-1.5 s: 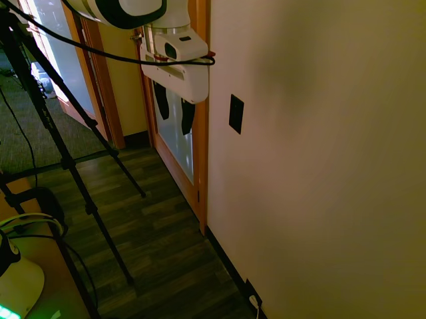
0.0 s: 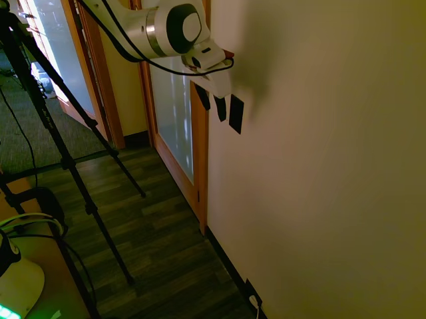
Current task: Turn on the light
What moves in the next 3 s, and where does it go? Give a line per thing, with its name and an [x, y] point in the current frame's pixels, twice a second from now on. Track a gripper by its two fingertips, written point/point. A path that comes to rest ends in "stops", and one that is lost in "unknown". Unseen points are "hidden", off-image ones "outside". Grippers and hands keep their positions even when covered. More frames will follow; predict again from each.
robot gripper: [208, 110]/[223, 121] [214, 113]/[228, 124] [220, 116]/[233, 127] [225, 118]/[236, 128] [229, 120]/[236, 126] [232, 121]/[235, 124] [235, 112]/[237, 114]

